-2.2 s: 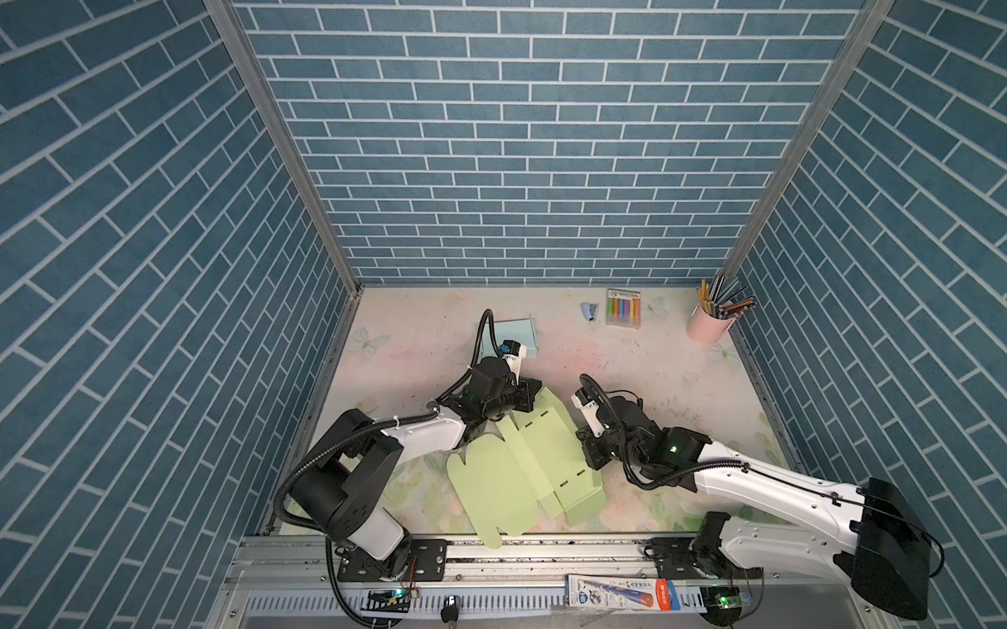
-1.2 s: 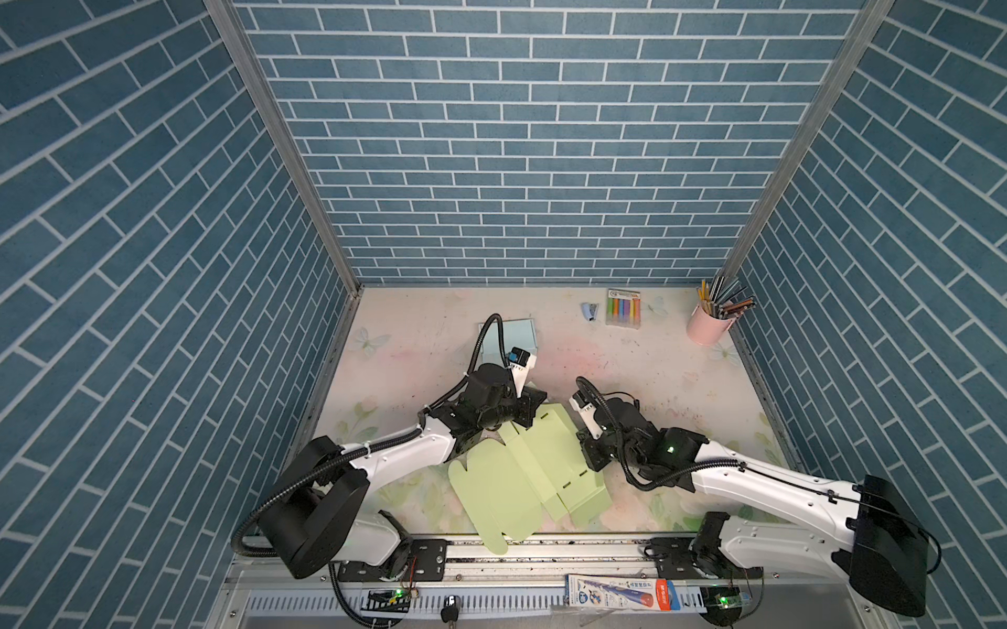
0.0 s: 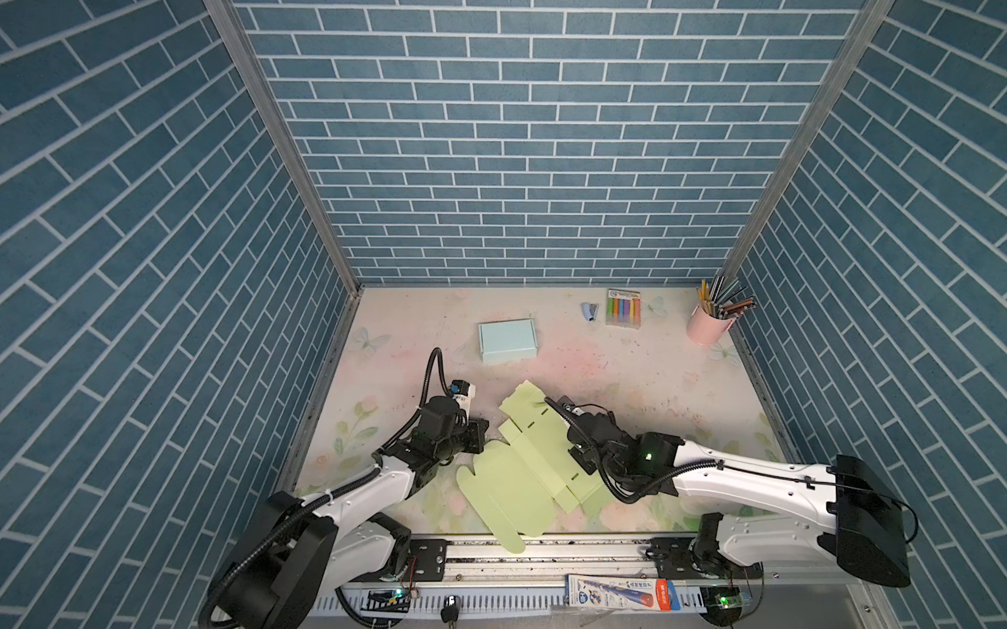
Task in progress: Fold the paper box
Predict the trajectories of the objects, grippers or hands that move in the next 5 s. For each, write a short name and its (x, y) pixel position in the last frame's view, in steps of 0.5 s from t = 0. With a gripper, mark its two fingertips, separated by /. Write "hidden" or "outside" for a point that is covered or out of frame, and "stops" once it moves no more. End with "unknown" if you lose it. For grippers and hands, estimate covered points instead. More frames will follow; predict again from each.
light green paper box: (532, 467) (533, 470) (530, 467) (534, 477) (552, 480) (554, 480) (556, 481) (556, 484) stops
robot's left gripper: (488, 423)/(488, 423) (499, 431)/(500, 431) (515, 441)/(515, 441) (506, 425)/(507, 425) (479, 404)/(479, 404) (498, 413)/(498, 413) (509, 429)/(509, 429) (510, 445)/(510, 446) (509, 450)/(511, 451) (508, 457)/(512, 460) (512, 458)/(519, 464)
robot's right gripper: (578, 429)/(578, 429) (575, 429)/(576, 428) (575, 423)/(575, 423) (565, 431)/(565, 430) (559, 432)/(559, 432) (556, 434)/(556, 434) (555, 435)/(555, 435) (553, 439)/(553, 438) (551, 444)/(551, 444) stops

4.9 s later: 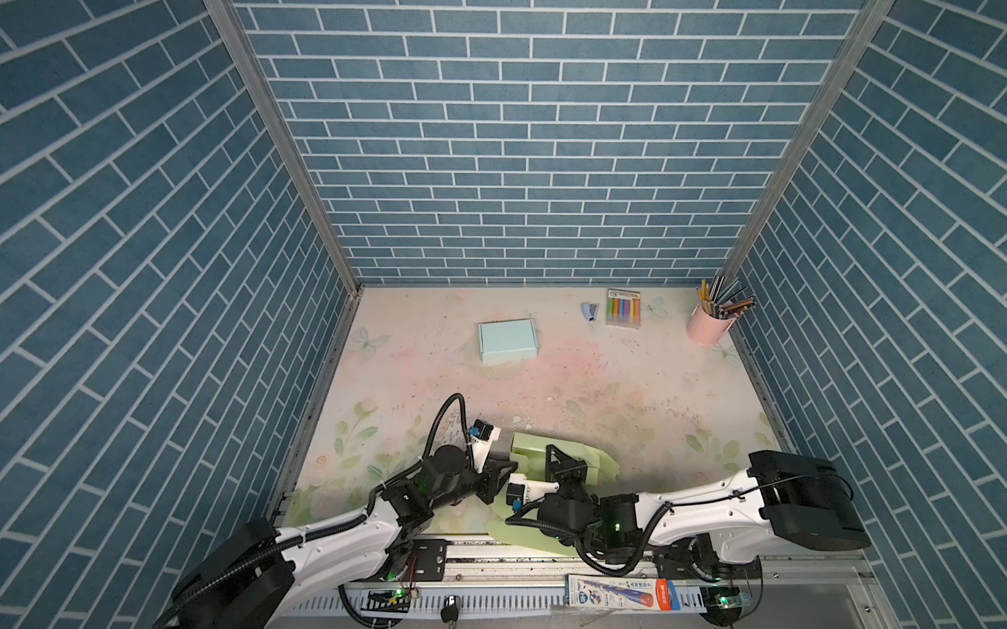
light green paper box: (552, 491) (552, 491) (549, 492) (546, 491) (544, 493) (541, 496) (530, 498) stops
robot's left gripper: (510, 460)/(517, 465) (514, 454)/(519, 458) (512, 447)/(518, 452) (510, 441)/(514, 444) (510, 441)/(514, 444) (519, 444)/(523, 447) (515, 441)/(520, 444) (510, 440)/(515, 444) stops
robot's right gripper: (549, 448)/(549, 448) (551, 450)/(551, 449) (549, 452)/(549, 452) (530, 471)/(536, 454) (575, 403)/(594, 388) (541, 441)/(550, 434) (531, 449)/(536, 445) (528, 452)/(532, 448) (528, 450)/(532, 447) (526, 452)/(530, 449) (531, 443)/(538, 438)

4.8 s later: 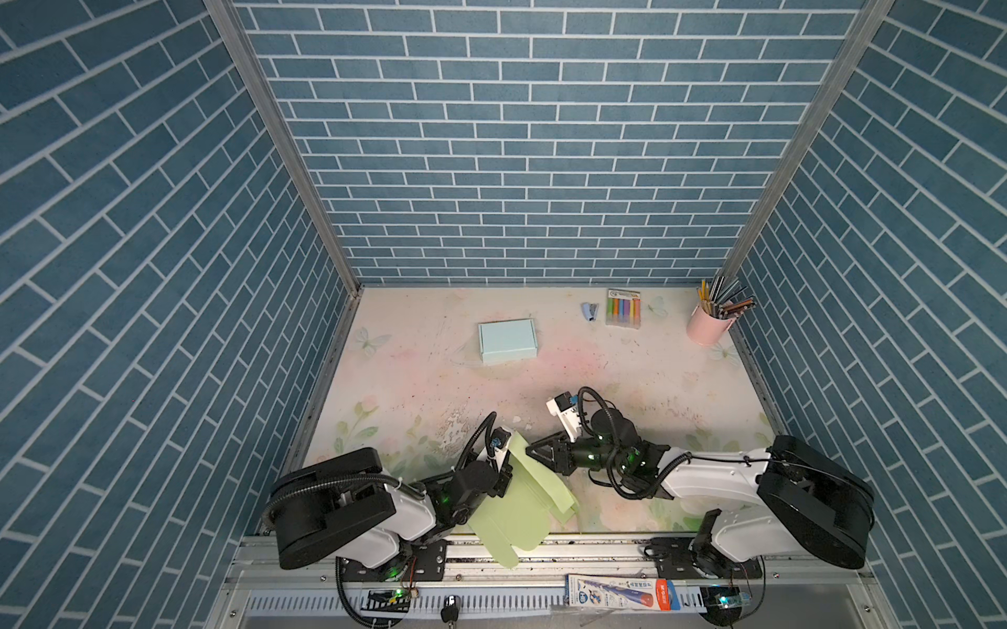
robot's right gripper: (526, 451)/(531, 448) (555, 419)/(563, 417) (541, 443)/(548, 441) (524, 448)/(529, 445) (521, 450)/(525, 447) stops

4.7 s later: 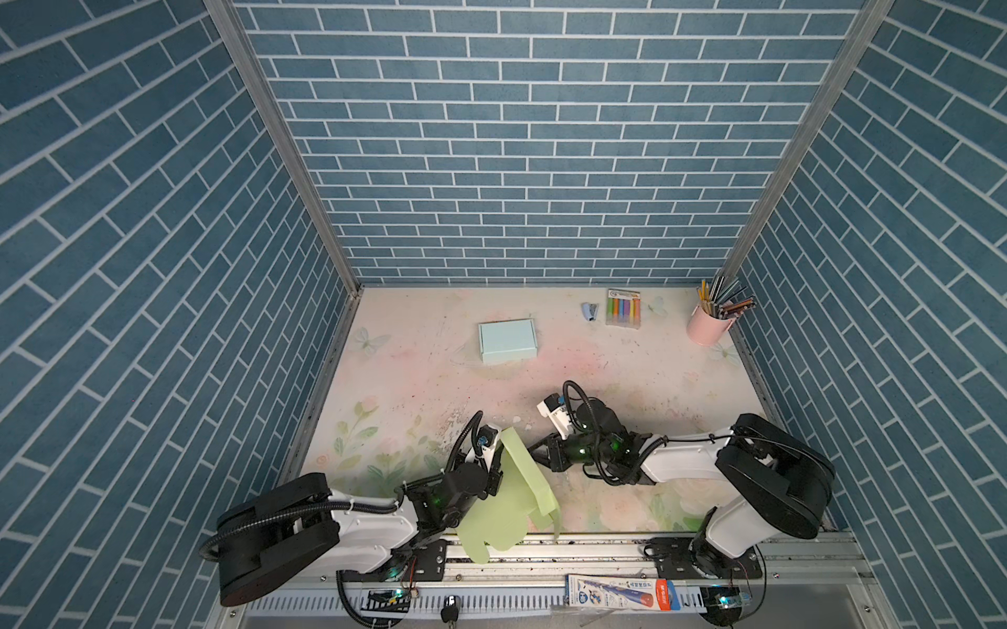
light green paper box: (510, 495) (500, 493) (494, 492) (493, 493) (502, 494) (514, 492) (522, 489) (519, 464) (515, 453) stops
robot's left gripper: (495, 442)/(503, 446) (498, 440)/(505, 444) (501, 439)/(507, 443) (502, 440)/(508, 443) (502, 443)/(507, 446) (503, 444)/(505, 445) (504, 444)/(505, 444) (493, 432)/(494, 433) (479, 422)/(480, 422) stops
robot's right gripper: (525, 454)/(527, 453) (520, 452)/(522, 451) (521, 448)/(523, 447) (520, 446)/(522, 446) (519, 445)/(521, 445) (521, 439)/(522, 438) (522, 434)/(524, 433) (555, 406)/(556, 405) (552, 419)/(553, 419) (547, 425)/(547, 425) (542, 419)/(542, 419)

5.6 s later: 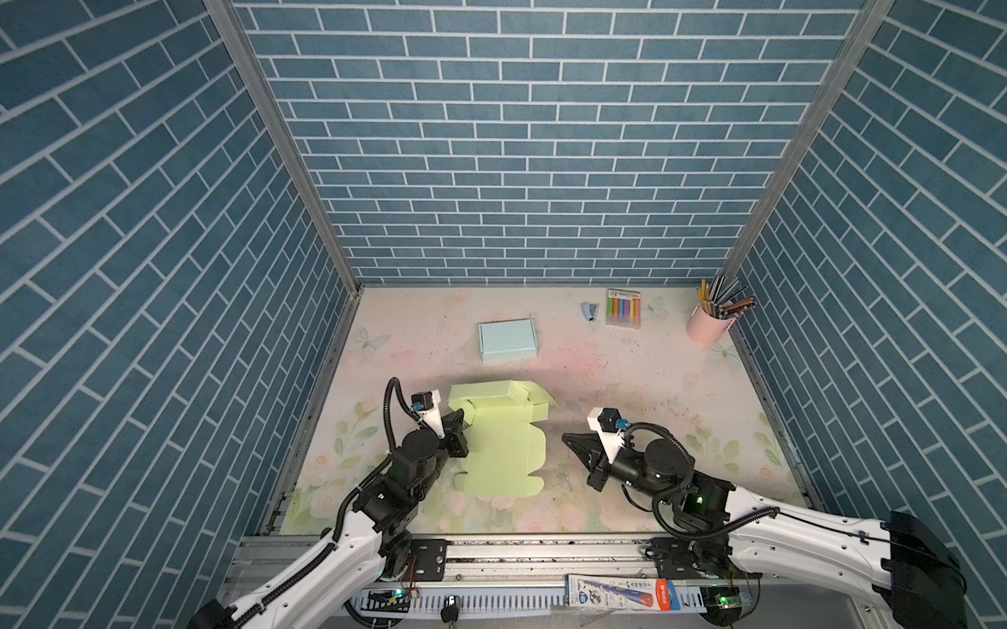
robot's left gripper: (461, 411)/(462, 411) (465, 412)/(465, 412) (468, 409)/(468, 409) (468, 408)/(469, 408) (468, 409)/(469, 409) (466, 405)/(467, 405) (480, 413)/(481, 413) stops
robot's right gripper: (563, 438)/(563, 437) (550, 430)/(551, 430) (558, 429)/(558, 429) (546, 418)/(546, 417) (533, 414)/(533, 414) (568, 421)/(570, 416) (567, 420)/(569, 416) (550, 431)/(552, 426) (534, 434)/(537, 428) (528, 415)/(534, 407) (530, 403)/(538, 396)

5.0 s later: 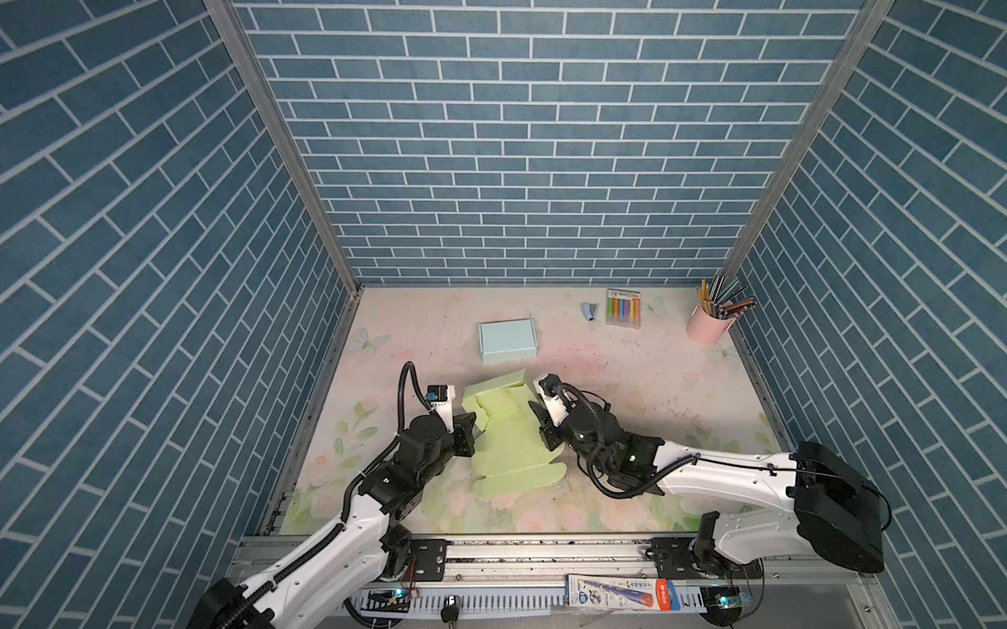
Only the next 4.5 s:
light green paper box: (510, 432) (512, 432) (514, 434) (514, 435) (516, 437) (515, 436) (518, 441) (526, 457) (527, 470) (515, 477)
robot's left gripper: (474, 415)/(475, 415) (476, 417)/(476, 417) (479, 419)/(480, 419) (481, 419)/(482, 419) (482, 420)/(483, 420) (482, 412)/(483, 413) (478, 415)/(479, 415) (496, 424)/(496, 424) (506, 435)/(507, 435) (505, 437)/(506, 437)
robot's right gripper: (530, 403)/(538, 396) (528, 397)/(537, 391) (533, 395)/(542, 389) (535, 385)/(539, 383) (537, 386)/(539, 385) (539, 392)/(549, 387) (544, 409)/(566, 395) (565, 389)/(583, 382) (544, 407)/(556, 403) (525, 429)/(533, 424)

